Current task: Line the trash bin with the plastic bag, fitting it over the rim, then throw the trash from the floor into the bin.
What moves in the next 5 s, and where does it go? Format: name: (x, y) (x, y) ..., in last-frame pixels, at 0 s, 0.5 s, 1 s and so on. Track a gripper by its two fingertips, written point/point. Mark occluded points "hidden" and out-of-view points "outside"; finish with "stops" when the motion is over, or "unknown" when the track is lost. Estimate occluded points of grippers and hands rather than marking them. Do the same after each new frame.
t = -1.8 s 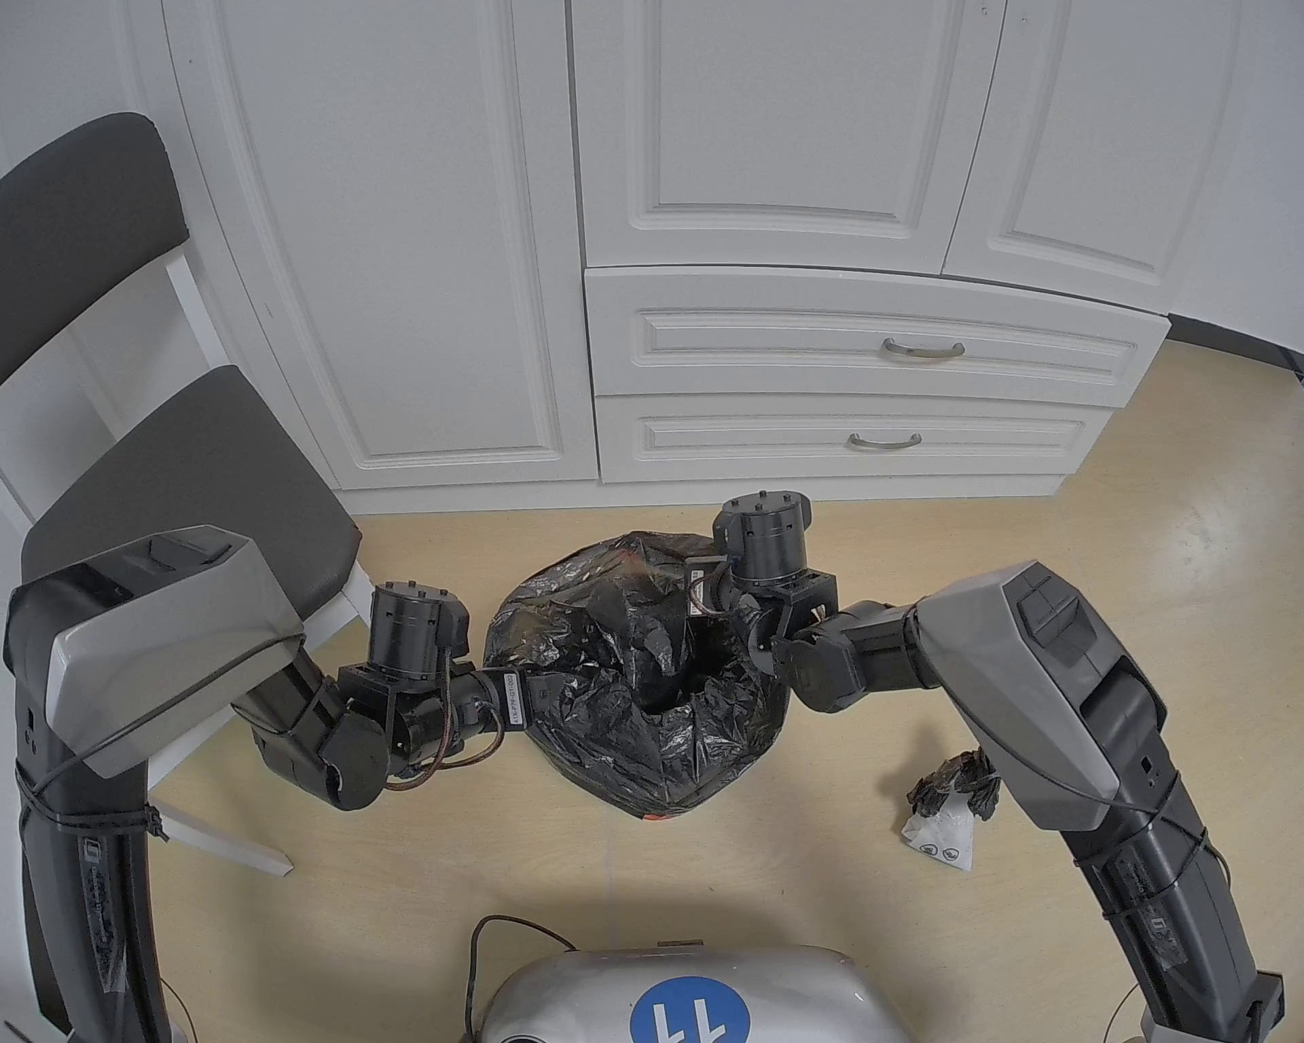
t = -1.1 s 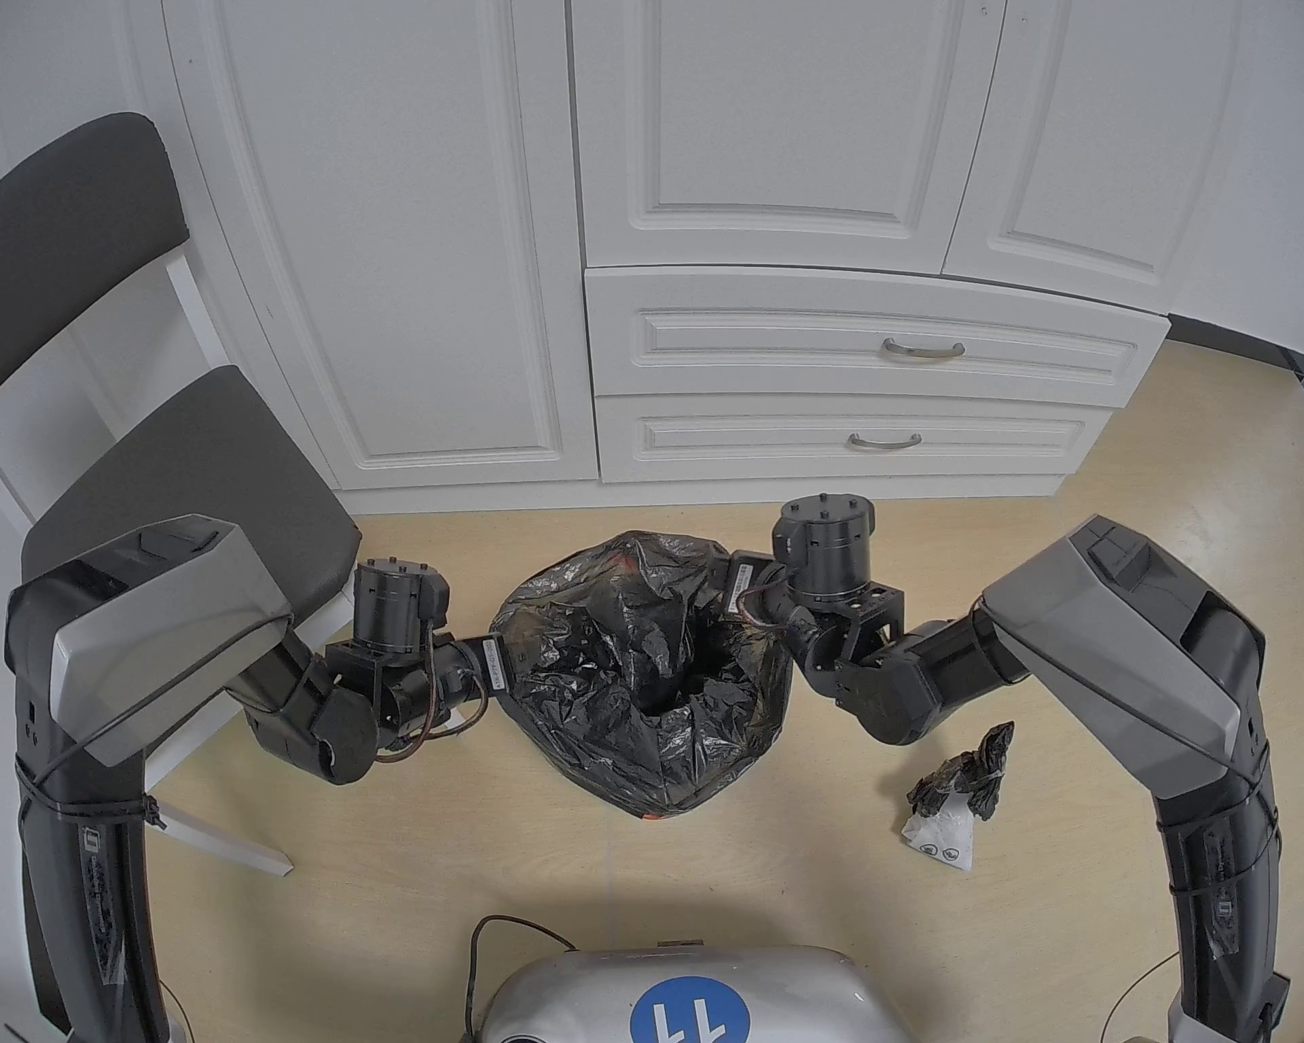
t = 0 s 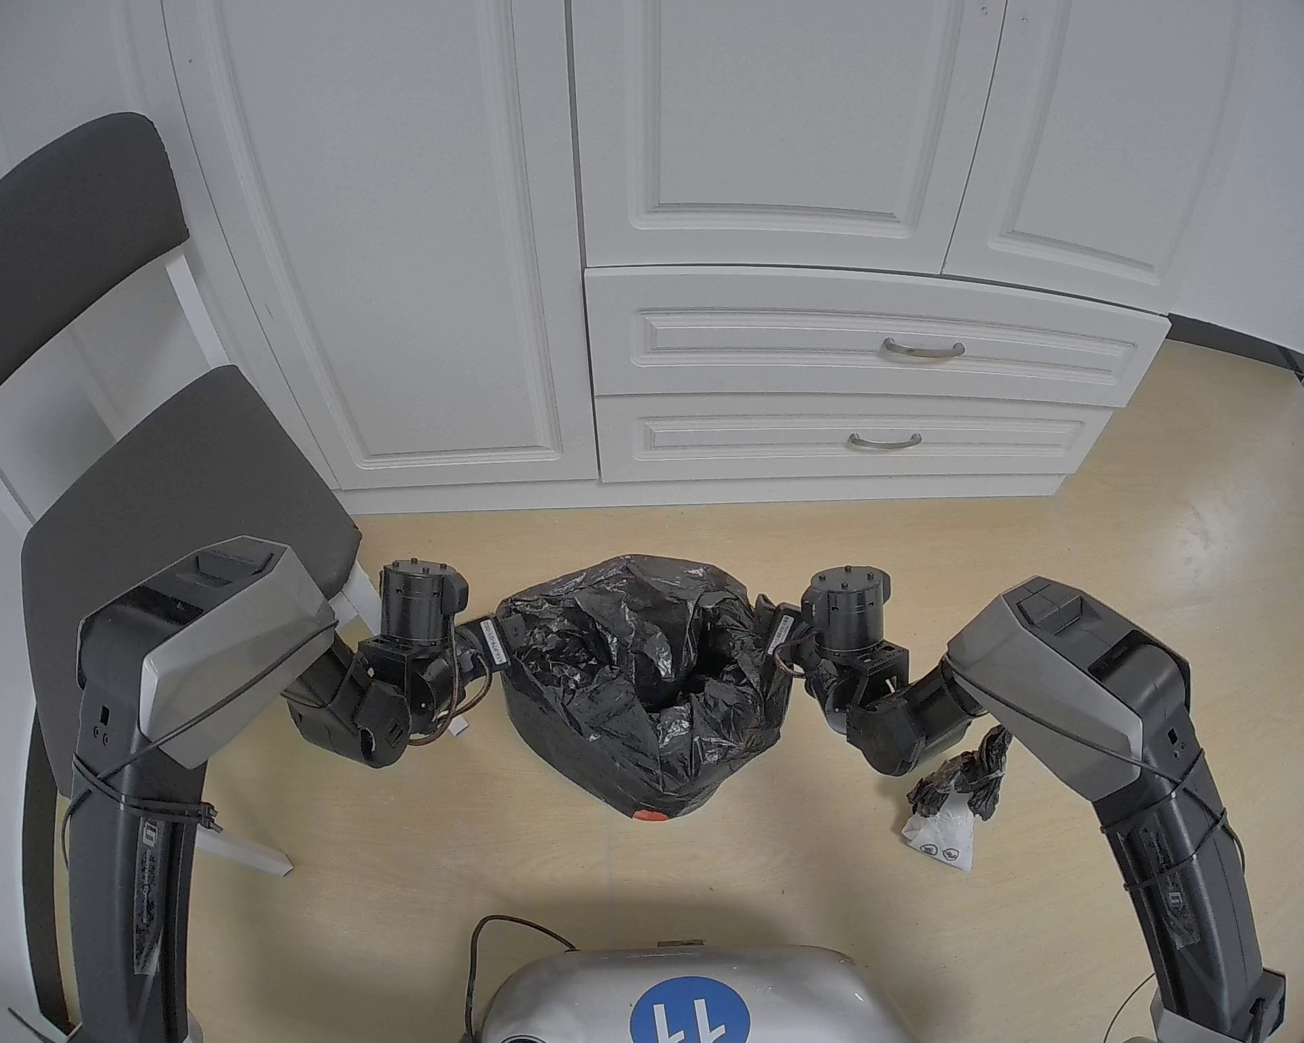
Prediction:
robot's left gripper: (439, 647)/(517, 620) (431, 665)/(510, 641) (432, 666)/(518, 652) (469, 736)/(558, 749) (460, 757)/(548, 775) (454, 751)/(538, 758) (431, 738)/(514, 748) (417, 700)/(495, 689) (425, 707)/(501, 696) (435, 722)/(511, 712) (434, 730)/(510, 722)
robot's right gripper: (764, 600)/(842, 623) (767, 613)/(846, 636) (757, 628)/(848, 637) (720, 789)/(813, 754) (721, 806)/(811, 771) (734, 794)/(822, 764) (753, 776)/(842, 747) (781, 711)/(871, 692) (798, 663)/(886, 656) stops

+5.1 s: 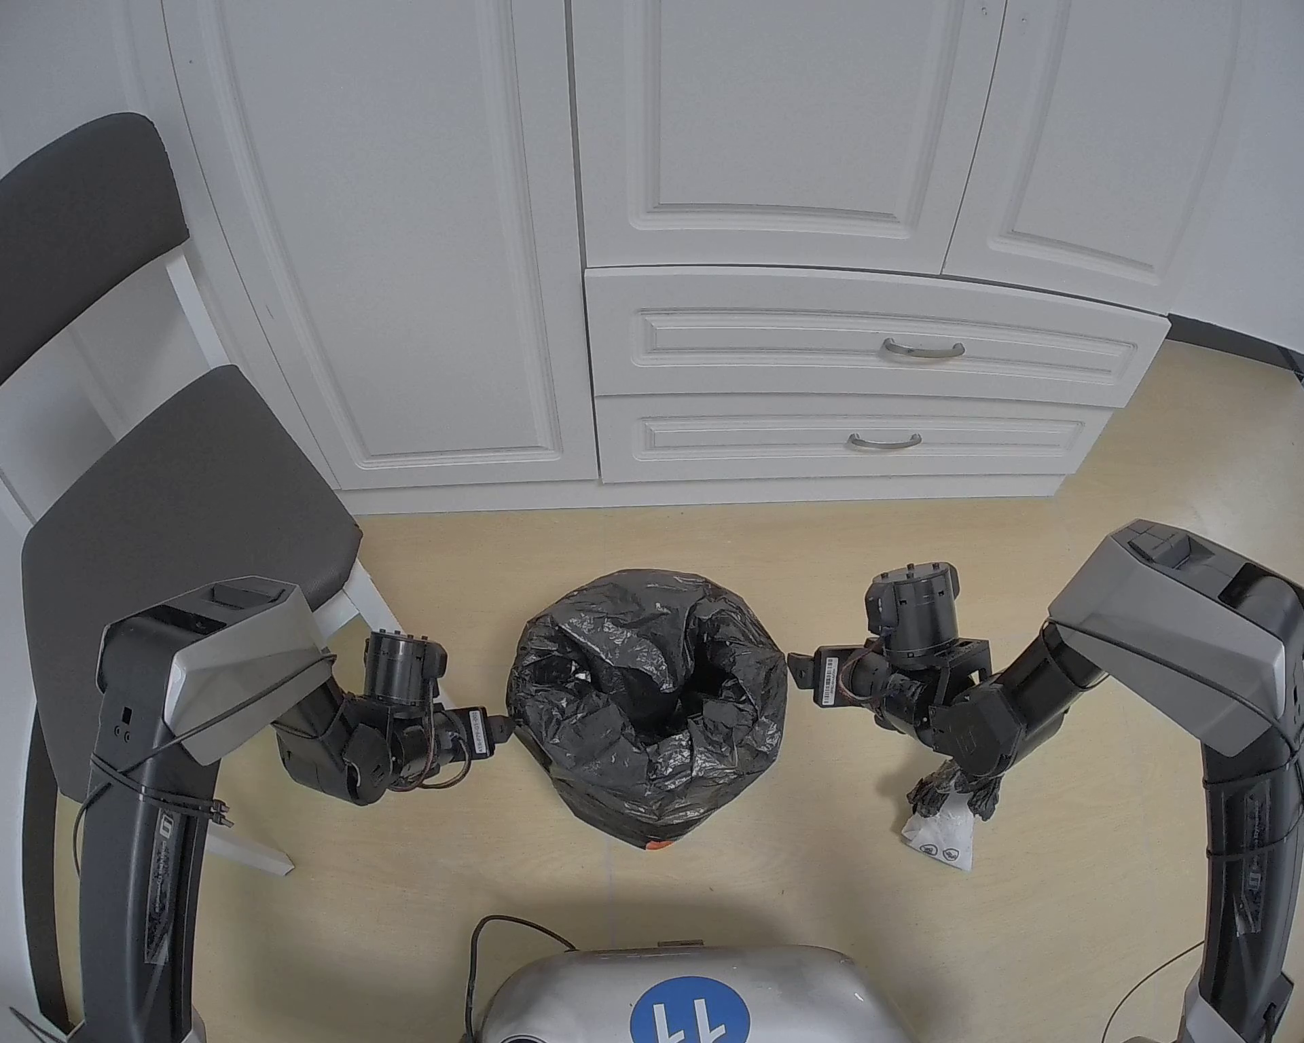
robot's left gripper: (434, 731)/(510, 722) (429, 738)/(506, 731) (411, 753)/(493, 749) (379, 769)/(469, 770) (368, 776)/(461, 780) (357, 796)/(451, 801) (353, 800)/(448, 804) (349, 804)/(442, 808) (345, 807)/(439, 811) (343, 807)/(437, 809) (341, 793)/(434, 793)
robot's right gripper: (795, 657)/(882, 654) (796, 660)/(883, 657) (816, 664)/(902, 660) (851, 667)/(931, 662) (794, 636)/(871, 644) (778, 652)/(855, 660) (776, 681)/(851, 687) (764, 623)/(846, 631) (762, 671)/(841, 674) (772, 663)/(850, 669) (831, 608)/(910, 612)

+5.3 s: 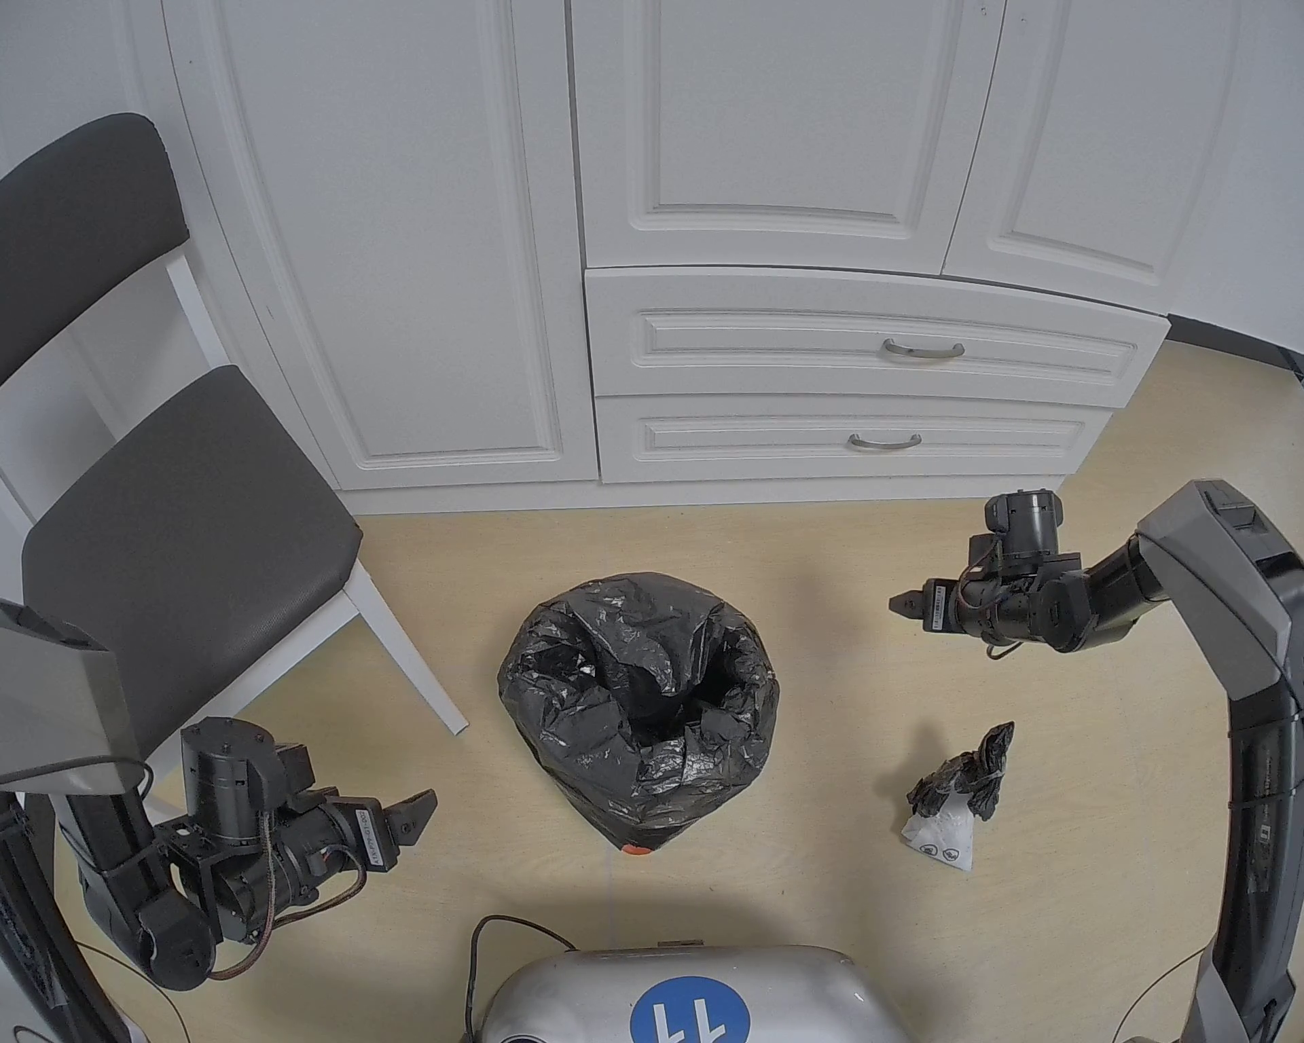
black plastic bin bag: (638, 707) (638, 707) (628, 692) (607, 684) stops
crumpled black and white trash: (953, 803) (953, 803) (947, 798) (935, 795) (933, 794) (933, 794) (932, 794) (930, 791) (937, 752) (946, 666) (901, 595)
robot's left gripper: (336, 795)/(430, 797) (334, 799)/(426, 797) (332, 776)/(422, 772) (332, 776)/(423, 772) (332, 777)/(423, 773) (332, 777)/(423, 772) (331, 774)/(423, 770) (331, 773)/(422, 769) (331, 771)/(422, 767) (317, 752)/(409, 746) (283, 710)/(374, 703)
robot's right gripper: (895, 605)/(965, 609) (937, 713)/(999, 711) (939, 730)/(1000, 728) (929, 743)/(991, 739) (947, 742)/(950, 742) (948, 724)/(1010, 721) (946, 761)/(1006, 746) (963, 756)/(972, 754) (971, 720)/(974, 719) (1001, 626)/(1004, 625) (947, 564)/(951, 563)

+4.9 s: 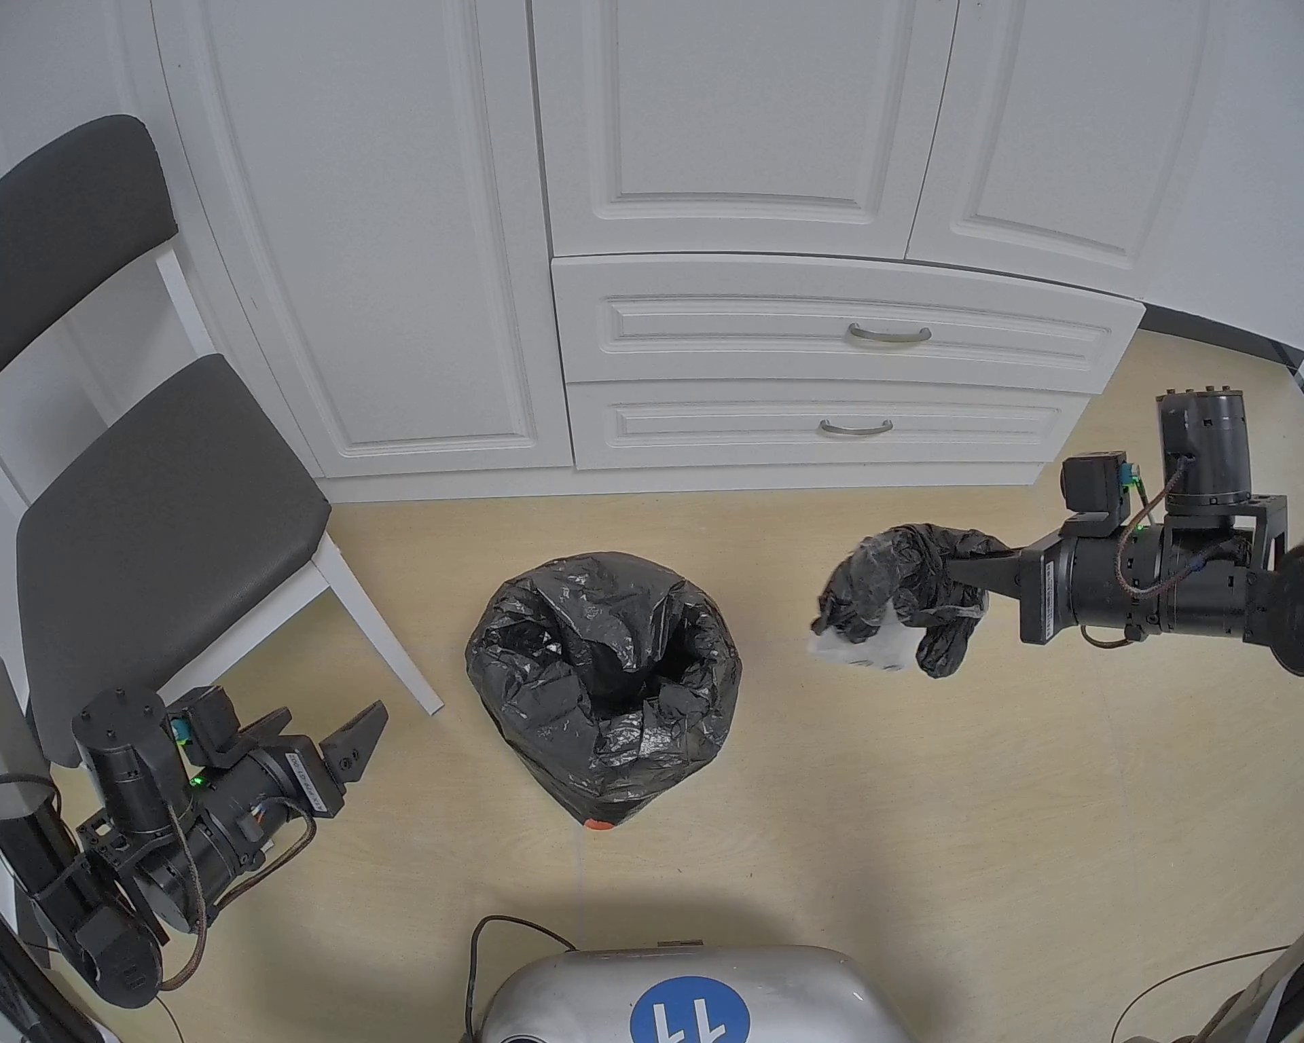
crumpled black and white trash: (907, 599) (878, 579) (777, 553) (717, 568) (705, 617) (646, 665) (623, 658) (624, 642) (619, 653) (614, 664) (614, 676)
robot's left gripper: (288, 715)/(379, 708) (268, 690)/(360, 685) (265, 687)/(357, 680) (264, 684)/(356, 677) (260, 677)/(352, 670) (265, 683)/(357, 676) (265, 685)/(357, 678) (265, 692)/(355, 684) (271, 701)/(363, 694) stops
robot's right gripper: (954, 568)/(958, 567) (898, 532)/(903, 531) (820, 502)/(826, 502) (756, 510)/(762, 512) (694, 529)/(700, 531) (607, 603)/(611, 606) (626, 597)/(630, 600) (649, 561)/(653, 563) (585, 651)/(589, 653) (590, 624)/(594, 627) (626, 626)/(630, 629)

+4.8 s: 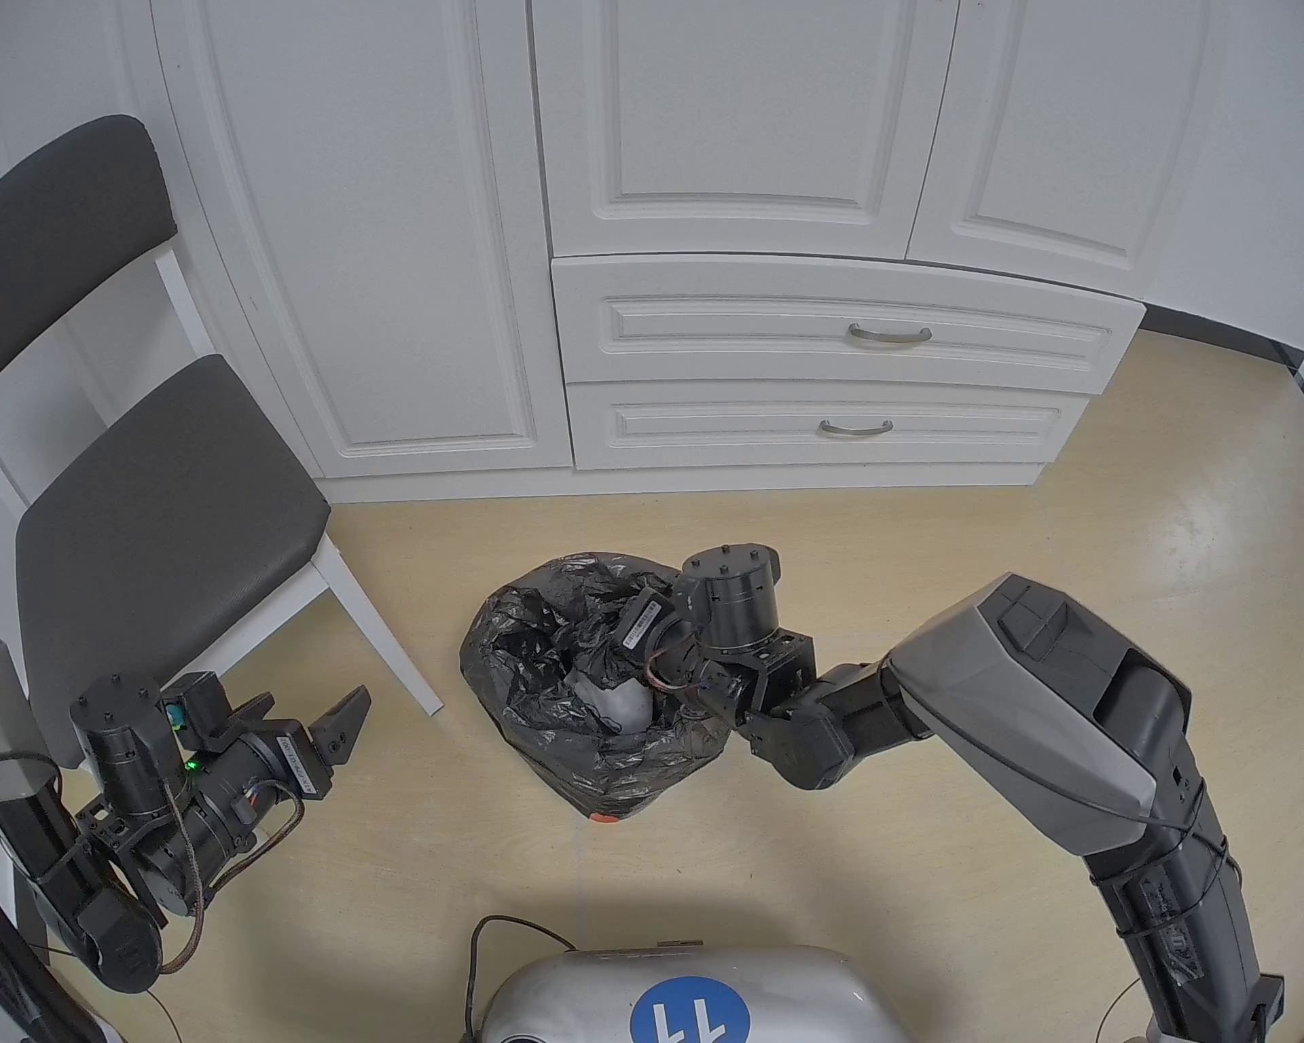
robot's left gripper: (271, 699)/(362, 693) (271, 699)/(362, 693) (274, 689)/(366, 683) (223, 638)/(326, 655) (134, 598)/(232, 612) (4, 589)/(84, 606) outside outside (11, 842)/(95, 879) (33, 862)/(121, 898) (66, 878)/(163, 933)
robot's right gripper: (627, 617)/(631, 619) (597, 598)/(660, 639) (634, 519)/(721, 565) (871, 597)/(977, 573) (1093, 551)/(1185, 547) (1297, 519)/outside outside outside (1252, 849)/outside (1235, 866)/(1302, 823) (1209, 894)/(1280, 844)

